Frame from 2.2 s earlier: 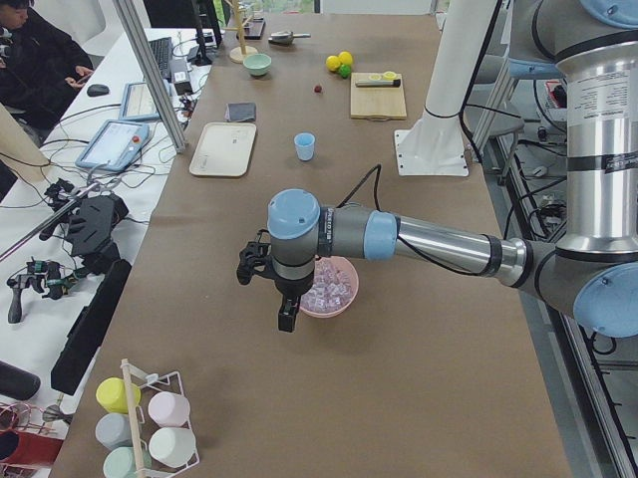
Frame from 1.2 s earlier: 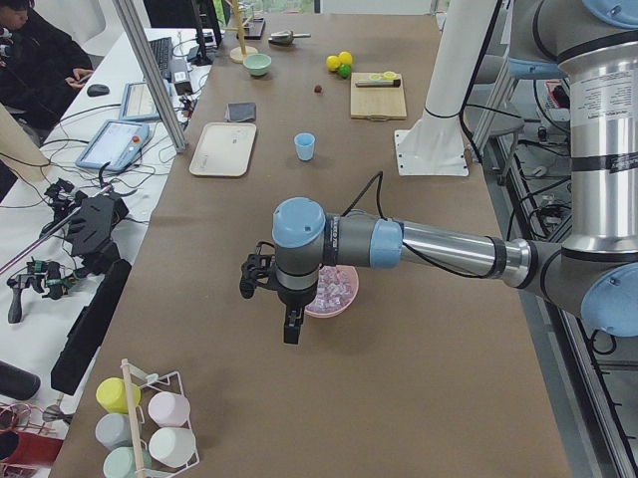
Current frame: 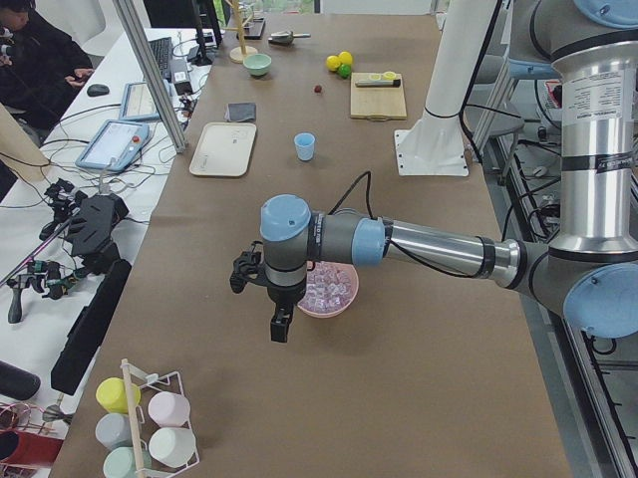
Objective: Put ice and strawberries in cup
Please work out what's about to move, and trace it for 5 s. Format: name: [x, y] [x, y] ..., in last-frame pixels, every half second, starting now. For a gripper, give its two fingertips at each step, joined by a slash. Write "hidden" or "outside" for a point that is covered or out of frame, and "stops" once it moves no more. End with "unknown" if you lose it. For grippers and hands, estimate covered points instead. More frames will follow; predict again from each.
robot's left gripper: [282, 340]/[293, 306] [276, 334]/[288, 301] [277, 333]/[289, 301] [279, 332]/[291, 300] [281, 324]/[293, 291] [288, 310]/[293, 278] [309, 311]/[307, 281] [319, 311]/[314, 284] [323, 307]/[319, 280] [329, 312]/[325, 287] [334, 315]/[330, 293]

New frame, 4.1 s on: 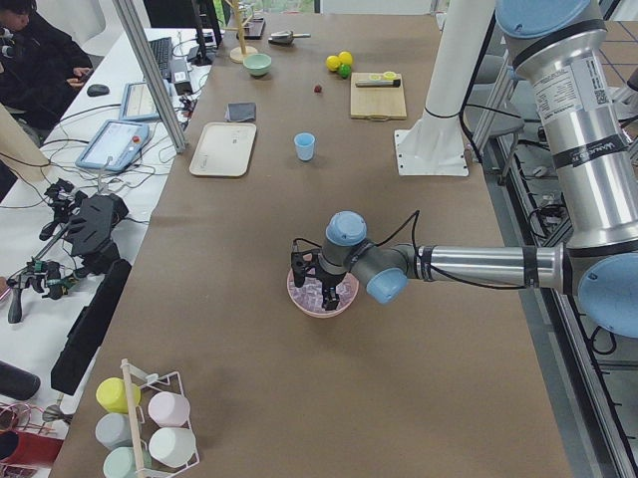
clear ice cube: [337, 306] [337, 306] [337, 307] [337, 308] [338, 307] [338, 307] [334, 297] [319, 261] [303, 226] [301, 189] [303, 152]
robot's left gripper: [324, 306]/[320, 280] [331, 313]/[326, 288] [334, 315]/[330, 293] [331, 310]/[327, 290] [334, 312]/[331, 293] [335, 312]/[332, 296] [334, 301]/[333, 294] [334, 284]/[333, 277] [304, 234]/[303, 227] [291, 173]/[290, 168] [299, 145]/[299, 140]

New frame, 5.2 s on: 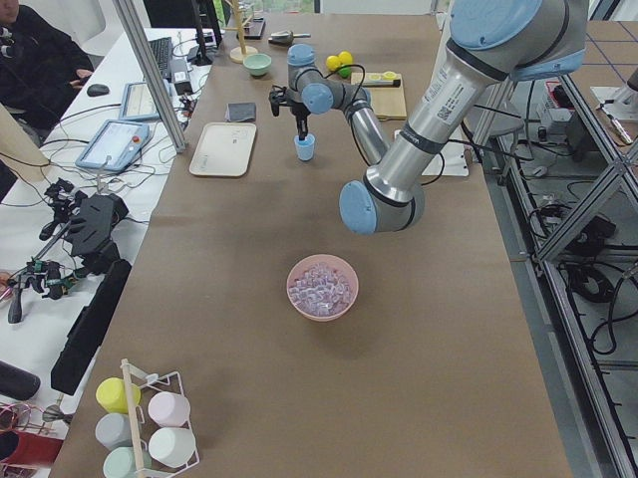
robot's left gripper: [302, 141]/[301, 136] [299, 139]/[298, 134] [303, 140]/[302, 135] [297, 144]/[298, 128] [285, 165]/[292, 149] [269, 188]/[286, 175] [267, 217]/[288, 205] [283, 258]/[310, 248] [283, 283]/[313, 277] [294, 300]/[322, 296] [305, 307]/[332, 301]

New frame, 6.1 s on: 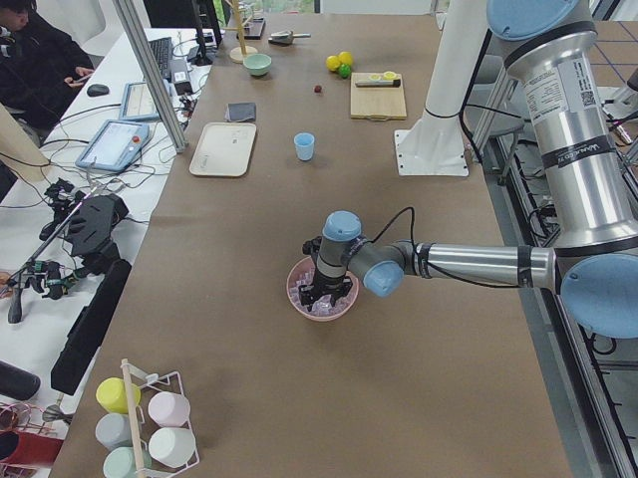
clear ice cube: [322, 306] [322, 302] [322, 298] [316, 273] [306, 229] [295, 186] [303, 157] [310, 141] [310, 136] hidden hidden
robot's left gripper: [309, 309]/[331, 305] [314, 309]/[327, 307] [317, 305]/[324, 303] [305, 277]/[311, 274] [279, 229]/[284, 225] [287, 187]/[291, 182] [305, 156]/[307, 151] [314, 145]/[316, 141] [316, 137]/[317, 133] [308, 137]/[309, 133] [304, 141]/[308, 129]

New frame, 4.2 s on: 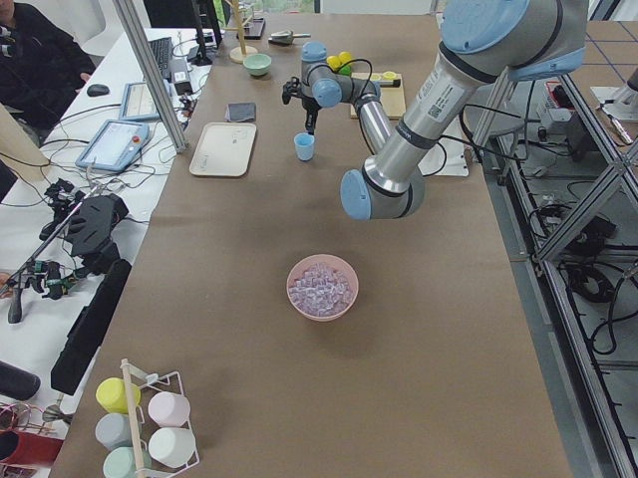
robot's left gripper: [312, 135]/[313, 131] [307, 139]/[308, 134] [300, 146]/[305, 130] [292, 172]/[304, 156] [295, 208]/[310, 191] [314, 277]/[325, 253] [318, 309]/[329, 284] [327, 301]/[337, 276] [341, 304]/[349, 279] stops

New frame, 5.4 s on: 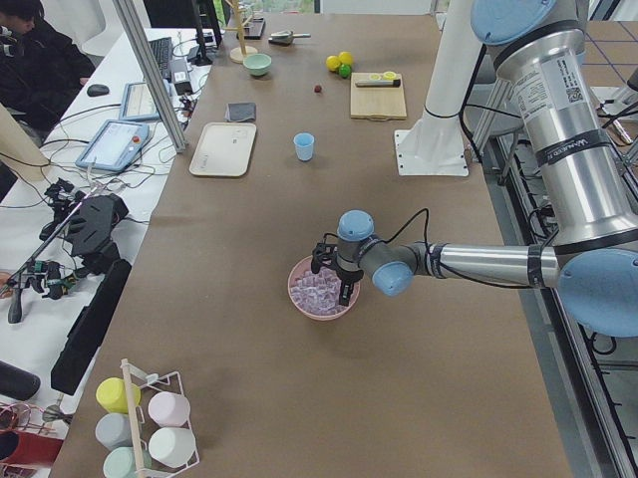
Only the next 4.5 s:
clear ice cube: hidden hidden hidden [329, 254] [309, 190] [295, 146] [291, 135] hidden hidden hidden
robot's left gripper: [344, 304]/[349, 284] [346, 297]/[348, 289] [348, 285]/[350, 278] [324, 255]/[326, 248] [292, 178]/[293, 172] [295, 142]/[295, 137] [292, 137]/[292, 132] [299, 140]/[299, 135] [302, 141]/[301, 127] [310, 146]/[311, 129]
robot's right gripper: outside outside outside outside outside outside outside [342, 1]/outside [322, 22]/[319, 16] [313, 52]/[311, 44]

